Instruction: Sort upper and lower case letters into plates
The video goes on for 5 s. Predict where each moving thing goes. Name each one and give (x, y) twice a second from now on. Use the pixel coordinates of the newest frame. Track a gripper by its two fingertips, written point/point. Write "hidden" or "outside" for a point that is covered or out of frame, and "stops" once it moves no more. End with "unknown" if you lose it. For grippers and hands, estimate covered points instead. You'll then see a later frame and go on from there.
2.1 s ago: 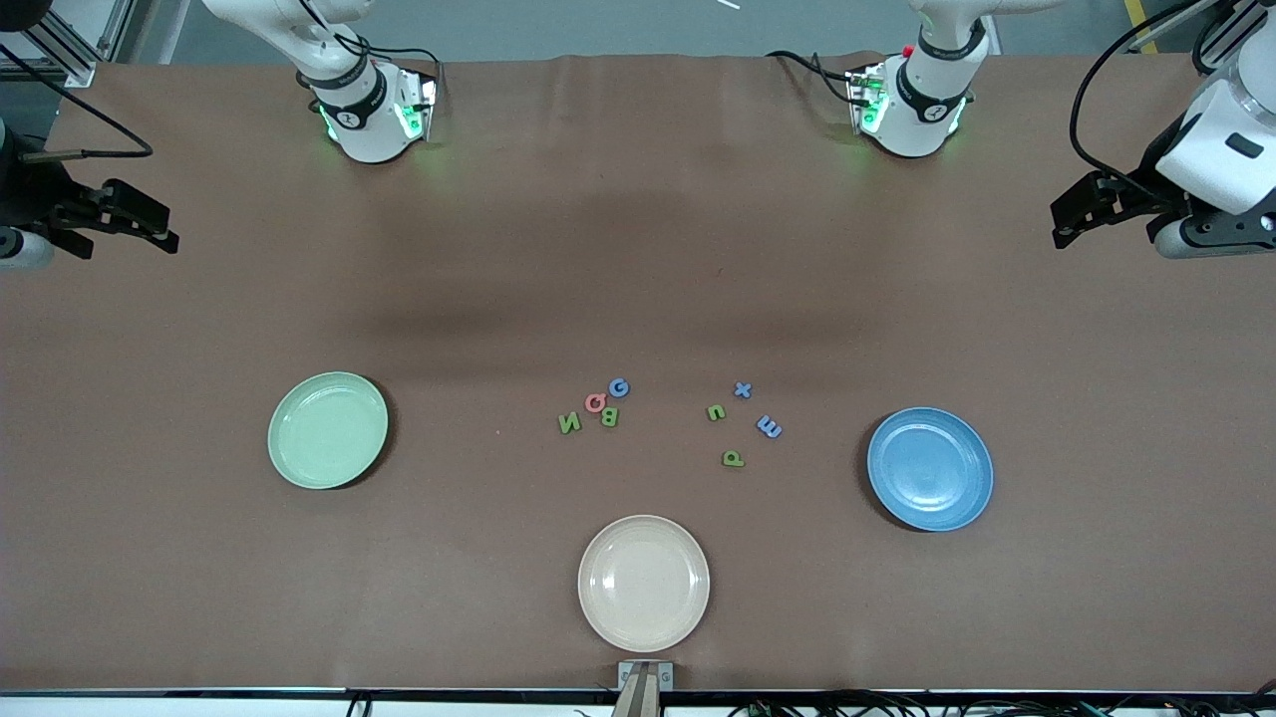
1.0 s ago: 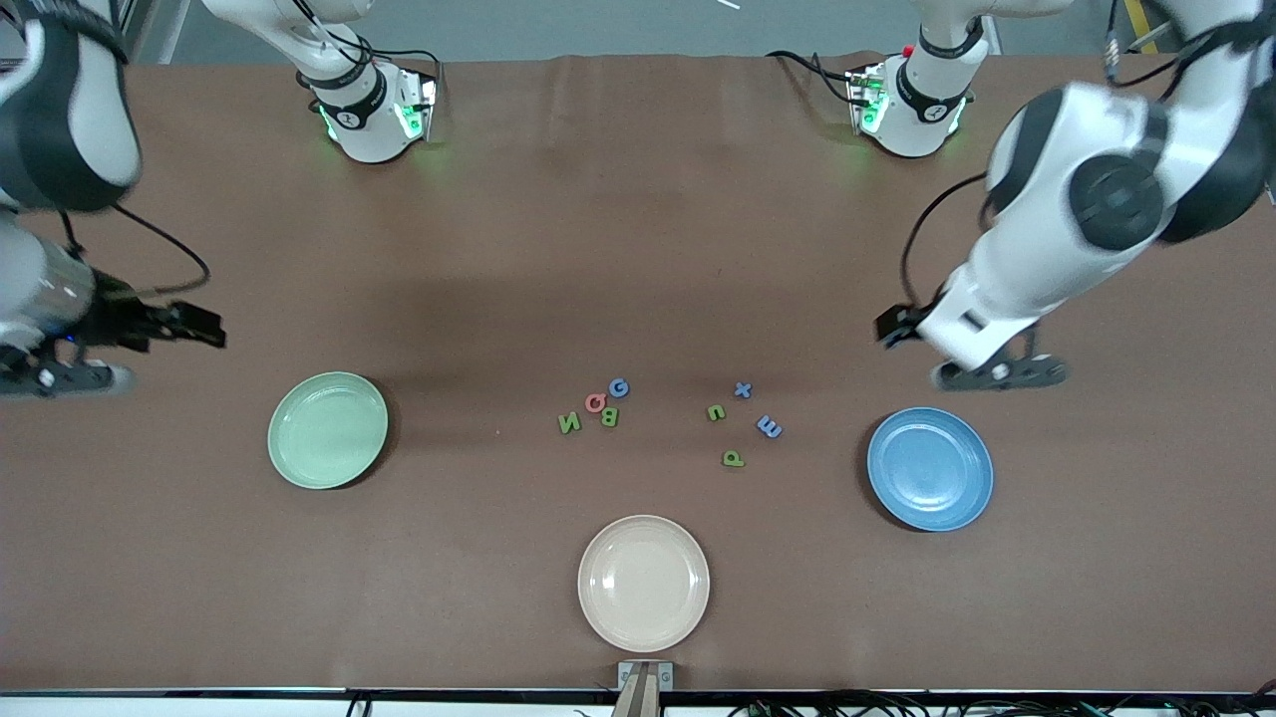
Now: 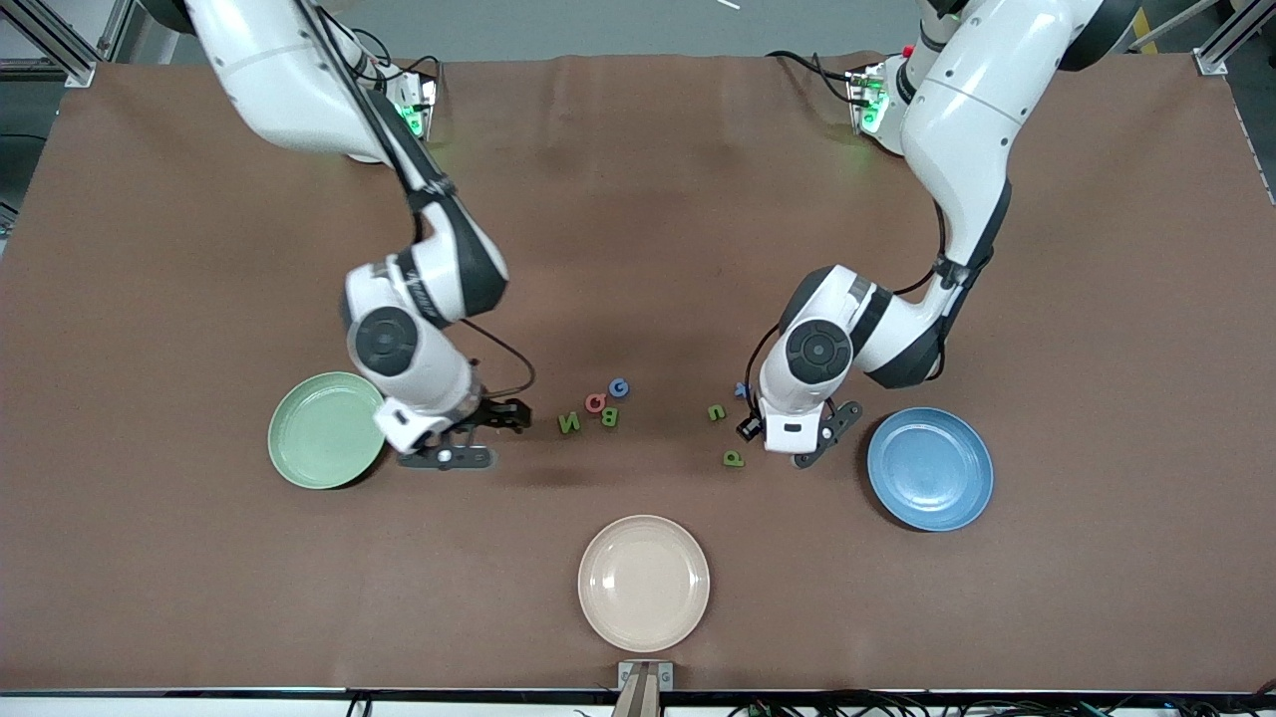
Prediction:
green letter M: (568, 422) hidden hidden hidden hidden hidden hidden hidden hidden hidden (337, 402)
robot's left gripper: (751, 430)/(779, 403) (761, 436)/(783, 412) (768, 435)/(778, 424) (838, 478)/(850, 468) (940, 468)/(954, 461) (924, 469)/(957, 452) (811, 476)/(857, 448) (733, 468)/(766, 443) (714, 467)/(742, 445) (727, 467)/(740, 456) (754, 473)/(768, 462)
robot's right gripper: (465, 428)/(520, 427) (524, 430)/(575, 430) (529, 433)/(574, 431) (528, 436)/(574, 436) (543, 430)/(587, 430) (559, 431)/(578, 431) (481, 446)/(501, 444) (336, 442)/(355, 436) (323, 409)/(343, 402) (352, 415)/(402, 408) (514, 391)/(568, 391)

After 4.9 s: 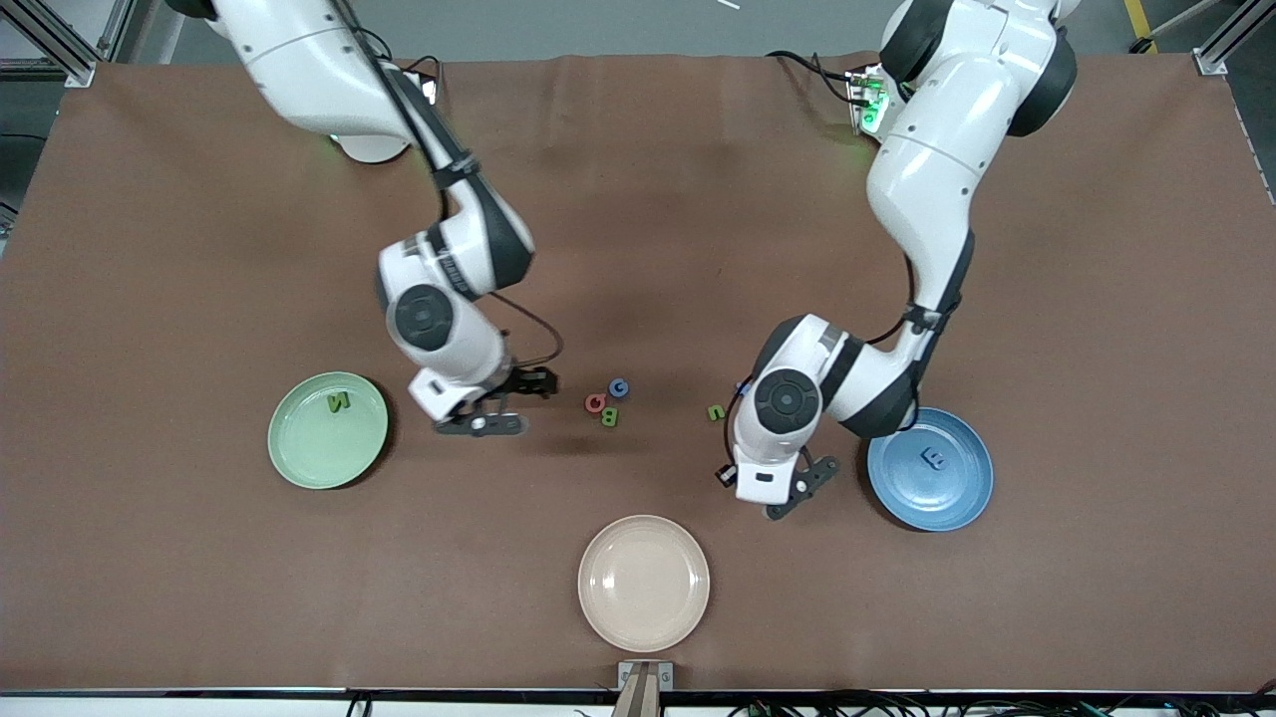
green letter B: (610, 416) (610, 416) hidden hidden hidden hidden hidden hidden hidden (359, 412) (359, 412)
robot's left gripper: (740, 471)/(753, 460) (860, 467)/(875, 456) (896, 437)/(912, 429) (890, 450)/(922, 435) (809, 425)/(856, 398) (739, 397)/(776, 369) (725, 393)/(754, 372) (728, 391)/(752, 375) (730, 394)/(750, 380) (730, 396)/(749, 383) (736, 402)/(751, 392)
robot's right gripper: (483, 394)/(537, 394) (556, 413)/(606, 416) (582, 423)/(627, 426) (596, 423)/(623, 424) (572, 436)/(586, 437) (452, 436)/(466, 435) (353, 417)/(367, 414) (346, 412)/(361, 409) (377, 411)/(427, 407) (502, 388)/(553, 401) (569, 394)/(609, 423)

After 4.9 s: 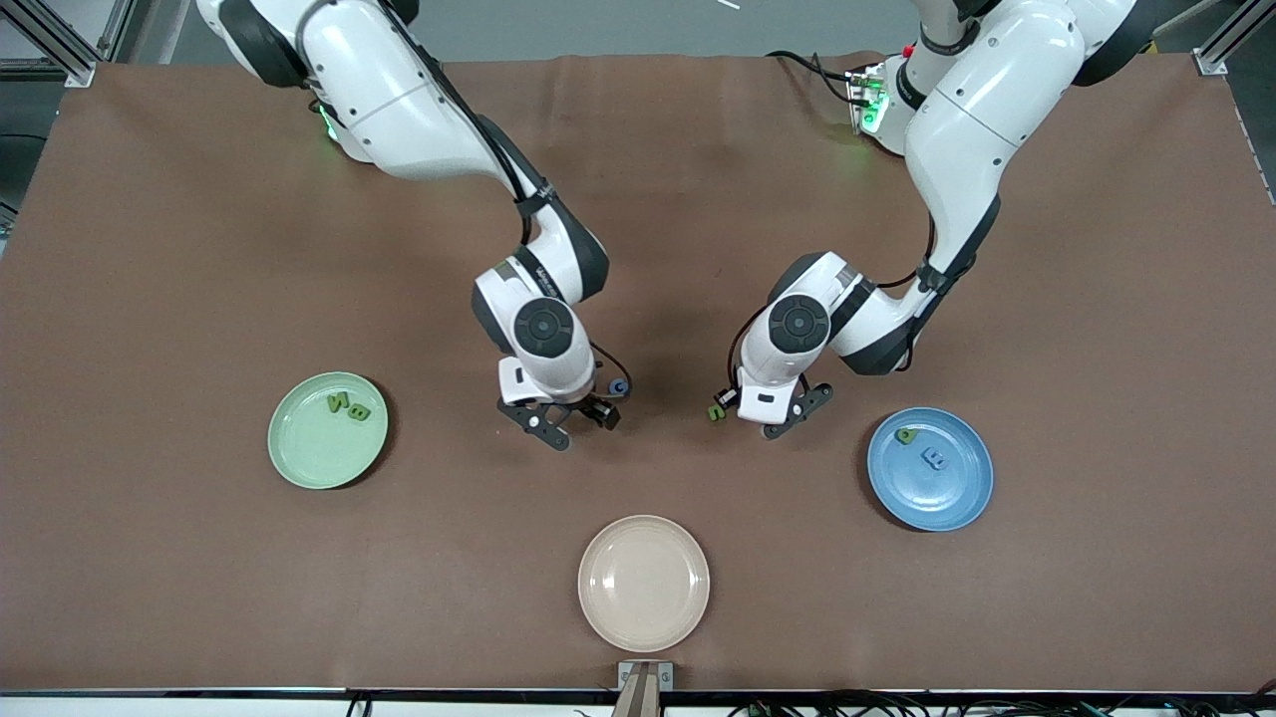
robot's left gripper: (734, 399)/(748, 388) (743, 413)/(757, 402) (753, 420)/(768, 409) (852, 455)/(870, 446) (927, 466)/(946, 459) (906, 477)/(943, 462) (812, 455)/(863, 432) (697, 403)/(744, 391) (703, 411)/(736, 398) (698, 416)/(727, 403) (712, 417)/(724, 411)
robot's right gripper: (559, 393)/(601, 420) (583, 399)/(618, 424) (594, 407)/(610, 418) (566, 409)/(583, 419) (406, 422)/(427, 425) (292, 411)/(313, 408) (286, 418)/(306, 415) (281, 426)/(322, 418) (364, 409)/(417, 414) (504, 380)/(551, 402) (589, 374)/(631, 401)

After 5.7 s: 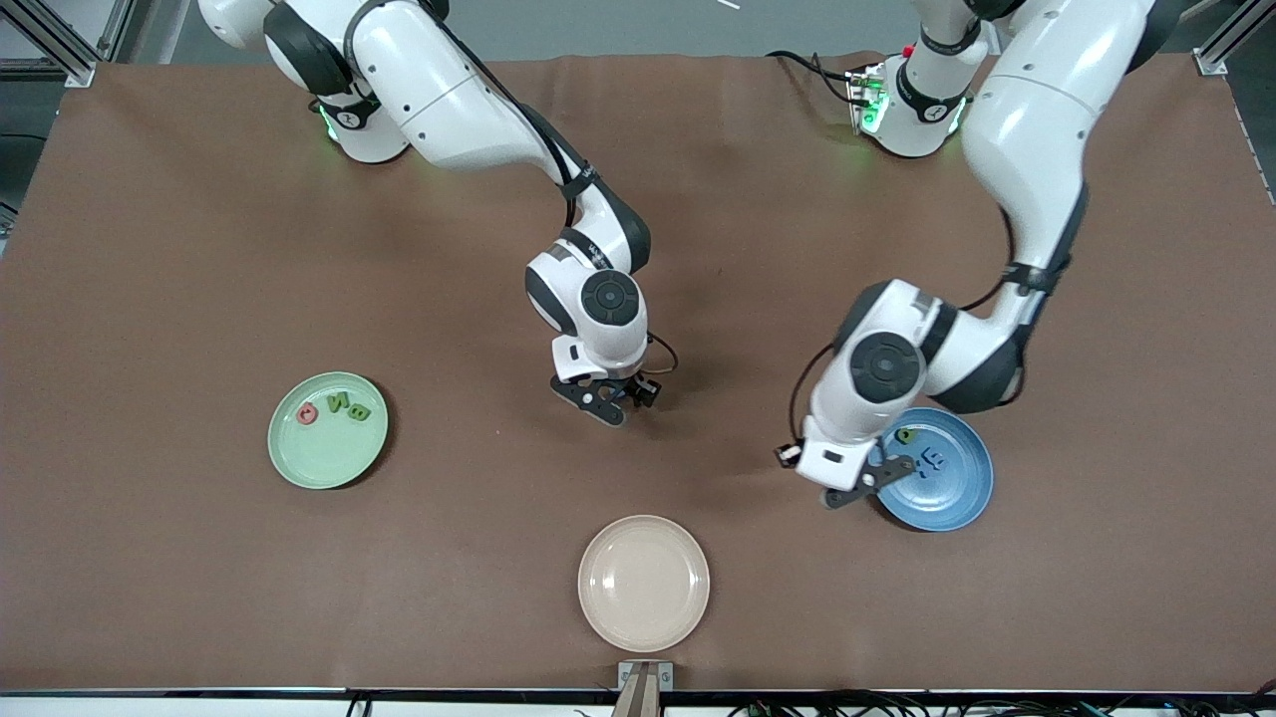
robot's left gripper: (802, 460)/(816, 454) (898, 472)/(914, 469) (923, 471)/(938, 468) (884, 482)/(913, 478) (932, 479)/(996, 468) (1006, 421)/(1084, 404) (1026, 338)/(1111, 324) (1078, 278)/(1164, 270) (1072, 262)/(1155, 255) (1053, 245)/(1135, 240) (1049, 243)/(1131, 238)
robot's right gripper: (604, 380)/(638, 399) (612, 389)/(628, 398) (566, 404)/(583, 412) (394, 434)/(414, 436) (310, 454)/(330, 453) (317, 445)/(340, 443) (285, 440)/(339, 435) (202, 384)/(266, 381) (128, 369)/(201, 368) (126, 363)/(199, 360) (119, 317)/(194, 314)

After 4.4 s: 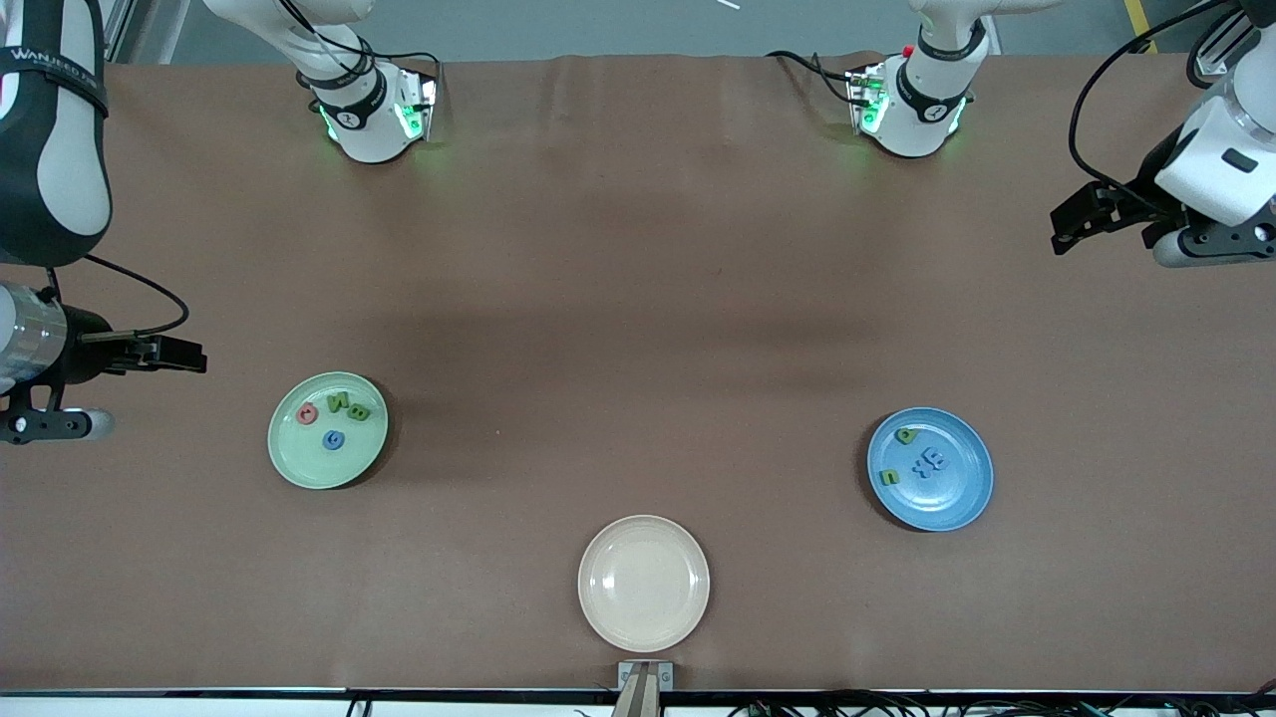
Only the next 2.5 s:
robot's right gripper: (129, 367)/(202, 365) (117, 329)/(192, 326) (121, 283)/(198, 279) (115, 265)/(194, 260) stops

